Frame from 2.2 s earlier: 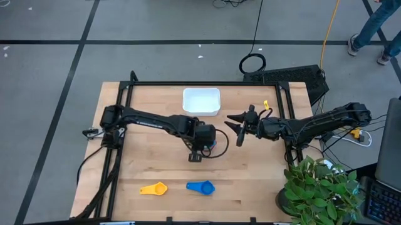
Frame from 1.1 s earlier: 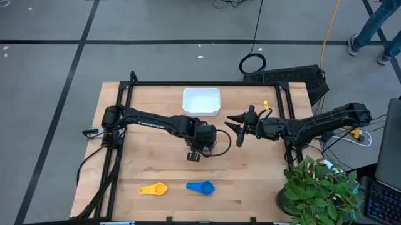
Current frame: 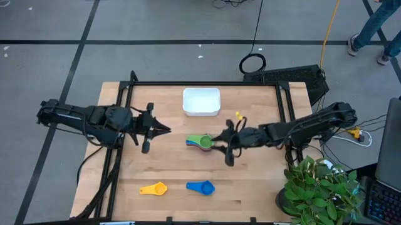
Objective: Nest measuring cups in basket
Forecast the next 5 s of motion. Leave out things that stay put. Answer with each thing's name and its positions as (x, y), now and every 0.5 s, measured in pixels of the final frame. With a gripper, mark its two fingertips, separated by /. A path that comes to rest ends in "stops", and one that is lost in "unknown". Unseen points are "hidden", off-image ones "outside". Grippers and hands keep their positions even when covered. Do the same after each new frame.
blue measuring cup: (202, 187) (202, 187) (202, 187) (202, 187) (202, 174) (202, 154) (202, 137) stops
robot's right gripper: (209, 147)/(210, 141) (208, 172)/(208, 166) (206, 182)/(206, 177) (207, 182)/(207, 176) (208, 184)/(208, 180) (207, 173)/(207, 172) (206, 132)/(206, 132) (205, 136)/(205, 136) (205, 137)/(205, 135) (205, 136)/(205, 132) (205, 134)/(205, 129)

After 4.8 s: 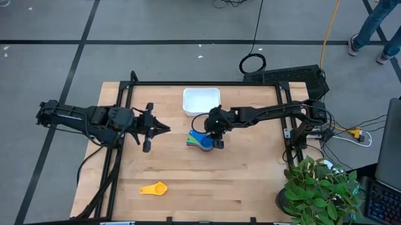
robot's left gripper: (171, 129)/(171, 130) (184, 124)/(184, 125) (195, 123)/(195, 124) (196, 128)/(196, 129) (194, 132)/(194, 133) (190, 135)/(189, 136) (179, 140)/(179, 141) (162, 161)/(162, 163) (149, 174)/(149, 178) (148, 180)/(147, 195) (146, 183)/(146, 194)
robot's right gripper: (205, 136)/(205, 132) (204, 127)/(205, 121) (205, 132)/(205, 127) (206, 133)/(206, 128) (207, 134)/(207, 129) (207, 134)/(207, 129) (207, 134)/(207, 129) (208, 139)/(207, 134) stops

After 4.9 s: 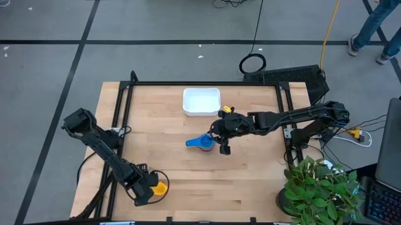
yellow measuring cup: (155, 189) (155, 186) (157, 176) (171, 163) (186, 150) (200, 137) (201, 139) stops
robot's left gripper: (146, 183)/(146, 195) (146, 185)/(146, 191) (151, 177)/(151, 182) (171, 156)/(171, 161) (185, 137)/(185, 143) (191, 138)/(191, 143) (190, 139)/(190, 144) (193, 139)/(193, 146) (184, 132)/(184, 140) (192, 132)/(191, 147) (193, 136)/(192, 150)
robot's right gripper: (207, 138)/(207, 133) (207, 138)/(207, 133) (210, 134)/(210, 128) (220, 121)/(220, 115) (221, 120)/(222, 114) (222, 118)/(222, 113) (222, 119)/(222, 113) (222, 119)/(222, 113) (222, 119)/(223, 113) (222, 121)/(223, 115) (223, 125)/(223, 120)

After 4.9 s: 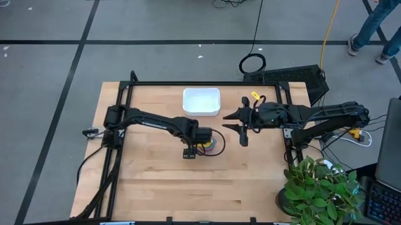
yellow measuring cup: (202, 141) (202, 141) (203, 139) (203, 135) (203, 119) (202, 96) (204, 95) (204, 96) (203, 97) (201, 104) (198, 117)
blue measuring cup: (201, 141) (201, 141) (202, 140) (203, 136) (204, 120) (202, 97) (204, 96) (204, 98) (203, 99) (201, 105) (198, 119)
green measuring cup: (202, 141) (202, 141) (203, 140) (204, 137) (204, 121) (203, 97) (204, 97) (204, 99) (203, 100) (201, 106) (198, 120)
light blue measuring cup: (202, 142) (202, 142) (204, 142) (205, 138) (205, 122) (203, 99) (204, 99) (204, 100) (203, 101) (201, 108) (198, 122)
red measuring cup: (203, 143) (203, 143) (204, 142) (205, 139) (205, 123) (204, 99) (205, 100) (204, 101) (203, 102) (201, 109) (198, 122)
purple measuring cup: (204, 144) (204, 144) (204, 143) (205, 140) (205, 124) (204, 101) (205, 102) (204, 103) (203, 104) (202, 111) (198, 125)
robot's left gripper: (193, 135)/(192, 149) (193, 137)/(193, 147) (193, 139)/(193, 144) (194, 135)/(194, 140) (194, 121)/(194, 126) (193, 96)/(193, 101) (195, 96)/(195, 101) (195, 102)/(195, 104) (196, 101)/(196, 102) (195, 91)/(195, 91) (194, 103)/(194, 104)
robot's right gripper: (223, 124)/(223, 118) (222, 128)/(222, 122) (225, 125)/(225, 120) (235, 120)/(235, 114) stops

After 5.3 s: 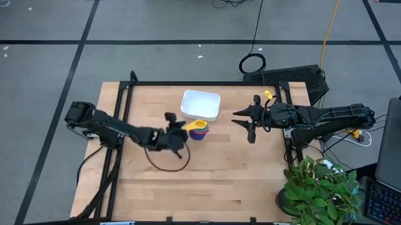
yellow measuring cup: (195, 126) (193, 134) (192, 140) (192, 142) (191, 143) (191, 145) (191, 147) stops
blue measuring cup: (195, 128) (193, 136) (192, 142) (192, 144) (191, 146) stops
green measuring cup: (195, 129) (193, 137) (192, 142) (192, 144) (191, 146) stops
light blue measuring cup: (195, 130) (193, 137) (192, 143) (192, 145) (191, 147) stops
red measuring cup: (196, 131) (194, 138) (193, 144) (193, 146) (192, 148) stops
purple measuring cup: (196, 133) (194, 140) (193, 145) (193, 147) (192, 148) stops
robot's left gripper: (187, 121)/(187, 121) (184, 129)/(184, 130) (184, 134)/(184, 137) (184, 137)/(184, 138) (184, 138)/(184, 139) (184, 138)/(184, 139) (184, 139)/(184, 141) (177, 143)/(177, 152) (164, 140)/(164, 153) (171, 136)/(170, 150) (177, 142)/(176, 156)
robot's right gripper: (232, 120)/(233, 114) (227, 121)/(228, 115) (225, 123)/(226, 117) (202, 136)/(202, 131) (196, 146)/(196, 141) (196, 145)/(196, 145) (195, 147)/(195, 147) (195, 147)/(195, 147) (195, 147)/(195, 147) (193, 146)/(193, 146) (195, 139)/(195, 139)

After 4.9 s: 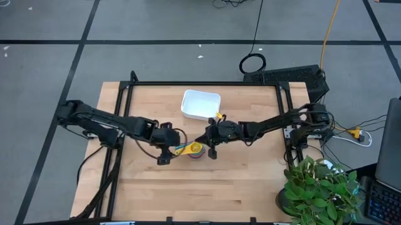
yellow measuring cup: (190, 148) (190, 148) (191, 148) (191, 148) (191, 147) (191, 147) (190, 144) (190, 126) (194, 105) (197, 100) (199, 103)
blue measuring cup: (190, 148) (191, 148) (192, 148) (192, 148) (192, 148) (192, 147) (191, 145) (191, 127) (195, 106) (198, 101) (199, 104)
green measuring cup: (191, 149) (191, 149) (192, 149) (192, 149) (192, 149) (192, 148) (192, 146) (192, 127) (196, 107) (199, 102) (200, 105)
light blue measuring cup: (191, 149) (192, 149) (193, 149) (193, 149) (193, 149) (193, 149) (192, 146) (192, 128) (196, 108) (200, 103) (200, 106)
red measuring cup: (192, 150) (192, 150) (194, 150) (194, 150) (194, 150) (194, 149) (193, 147) (193, 129) (197, 108) (200, 104) (200, 107)
purple measuring cup: (192, 151) (192, 151) (194, 151) (194, 151) (194, 151) (194, 150) (194, 148) (194, 130) (198, 110) (201, 105) (201, 108)
robot's left gripper: (176, 141)/(175, 155) (181, 142)/(180, 159) (182, 139)/(181, 154) (181, 142)/(180, 156) (181, 146)/(180, 151) (180, 145)/(180, 150) (180, 145)/(180, 150) (181, 131)/(181, 136) (186, 102)/(186, 107) (191, 101)/(190, 106) (192, 104)/(191, 108)
robot's right gripper: (194, 141)/(194, 141) (204, 132)/(204, 132) (205, 130)/(205, 130) (205, 131)/(205, 131) (205, 131)/(205, 131) (205, 131)/(205, 131) (211, 127)/(211, 127) (224, 118)/(224, 118) (227, 117)/(227, 117) stops

